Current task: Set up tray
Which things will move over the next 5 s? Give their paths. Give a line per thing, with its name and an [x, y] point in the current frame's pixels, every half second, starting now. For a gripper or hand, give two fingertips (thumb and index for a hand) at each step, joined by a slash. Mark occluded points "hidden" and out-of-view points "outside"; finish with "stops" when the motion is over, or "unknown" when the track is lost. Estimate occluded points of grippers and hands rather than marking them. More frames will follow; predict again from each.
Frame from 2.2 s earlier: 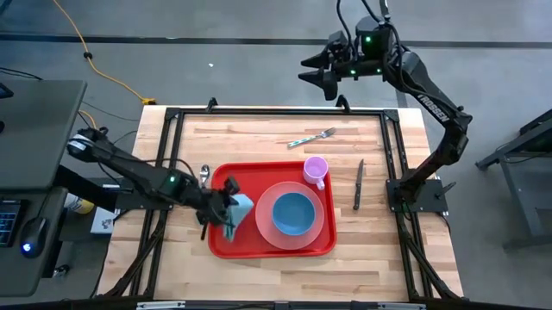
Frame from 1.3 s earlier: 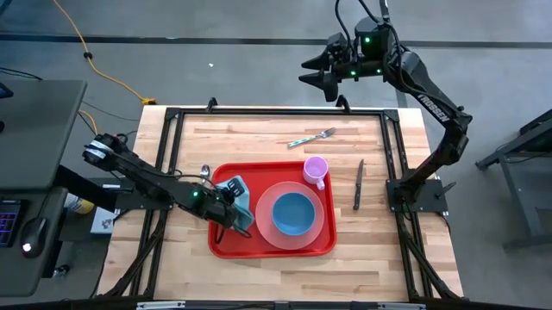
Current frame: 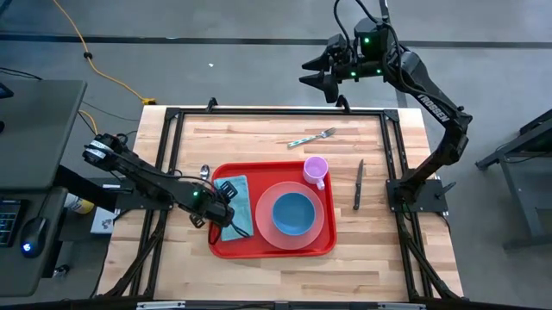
robot's left gripper: [228, 200]/[220, 207] [236, 182]/[236, 190] [240, 185]/[240, 186] [243, 185]/[243, 185] [242, 187]/[242, 187] [239, 179]/[239, 179] [239, 182]/[239, 183] [249, 186]/[249, 187] [254, 187]/[254, 187] [248, 183]/[248, 183] [243, 184]/[243, 184]
robot's right gripper: [299, 80]/[301, 68] [299, 81]/[302, 70] [300, 84]/[303, 73] [301, 86]/[304, 75] [301, 87]/[304, 76] stops

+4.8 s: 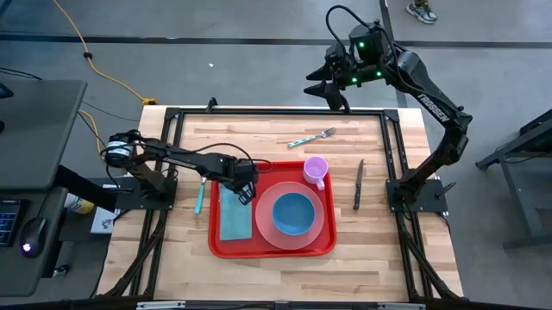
robot's left gripper: [242, 184]/[242, 184] [245, 186]/[245, 186] [252, 186]/[253, 187] [258, 179]/[260, 181] [245, 158]/[246, 160] [213, 137]/[215, 140] [194, 136]/[196, 138] [194, 140]/[195, 143] [196, 143]/[197, 146] stops
robot's right gripper: [303, 91]/[306, 80] [303, 92]/[306, 80] [303, 92]/[306, 81] [305, 95]/[307, 83] [307, 97]/[309, 85] [325, 108]/[331, 98] [354, 127]/[366, 120] [347, 174]/[359, 175] [359, 193]/[372, 194] [355, 195]/[368, 197] [351, 200]/[363, 202]

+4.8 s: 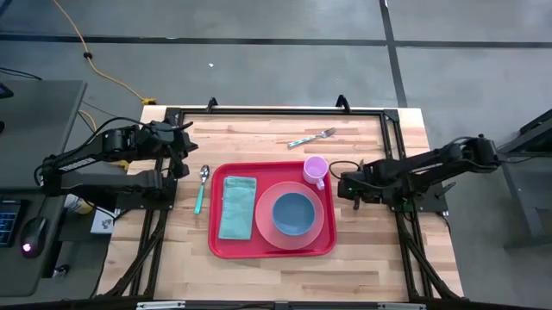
black-handled knife: [359, 184] [359, 184] [360, 184] [362, 184] [359, 182] [354, 180] [353, 177] [354, 173] [348, 151] [334, 122] [308, 106]
robot's right gripper: [351, 199]/[364, 201] [350, 201]/[363, 203] [354, 201]/[362, 202] [357, 201]/[362, 201] [357, 201]/[358, 201] [351, 199]/[353, 199] [350, 198]/[351, 198] [354, 193]/[356, 193] [349, 172]/[351, 172] [336, 149]/[338, 148] [310, 134]/[312, 133]

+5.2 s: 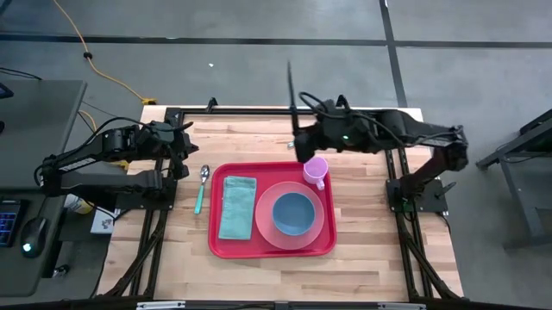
black-handled knife: [294, 102] [263, 127] [241, 155] [234, 182] [241, 183] [238, 193] [237, 194] [236, 196] [235, 198] [233, 201] [231, 204]
robot's right gripper: [295, 132]/[296, 131] [275, 148]/[276, 147] [247, 187]/[248, 186] [243, 203]/[245, 202] [249, 209]/[250, 208] [241, 215]/[242, 215] [240, 221]/[242, 221] [240, 222]/[242, 222] [229, 217]/[231, 217] [224, 222]/[226, 222] [230, 224]/[232, 224]

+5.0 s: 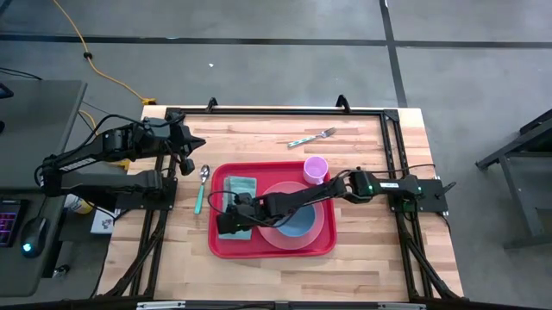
black-handled knife: [231, 204] [237, 205] [242, 206] stops
hand on the right: outside outside outside outside outside outside outside outside outside [367, 305]/[366, 293] [352, 306]/[348, 294]
robot's right gripper: [230, 224]/[232, 224] [234, 223]/[236, 223] [241, 225]/[243, 225] [242, 226]/[245, 225] [234, 224]/[240, 223] [230, 220]/[236, 219] [224, 184]/[230, 182] [270, 128]/[276, 126] [301, 110]/[306, 107] [325, 88]/[328, 84] [317, 100]/[320, 95]

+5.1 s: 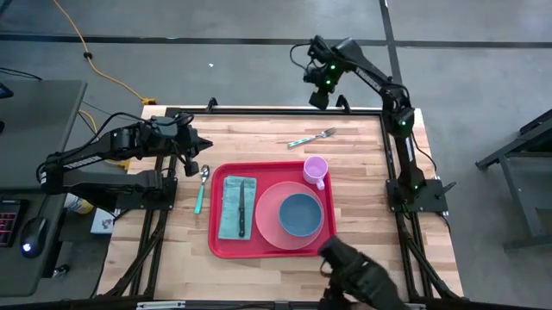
hand on the right: [348, 306]/[344, 294] [339, 301]/[337, 287] [342, 301]/[343, 286] outside outside outside outside outside [366, 308]/[369, 301] [349, 308]/[353, 300] [343, 305]/[346, 294]
robot's right gripper: [316, 105]/[319, 98] [308, 121]/[307, 112] [309, 128]/[310, 120] [296, 139]/[297, 133] [300, 129]/[300, 121] [301, 120]/[301, 111] [271, 133]/[271, 123] [319, 118]/[323, 110] [327, 138]/[328, 129] [315, 140]/[312, 131] [310, 145]/[307, 137]

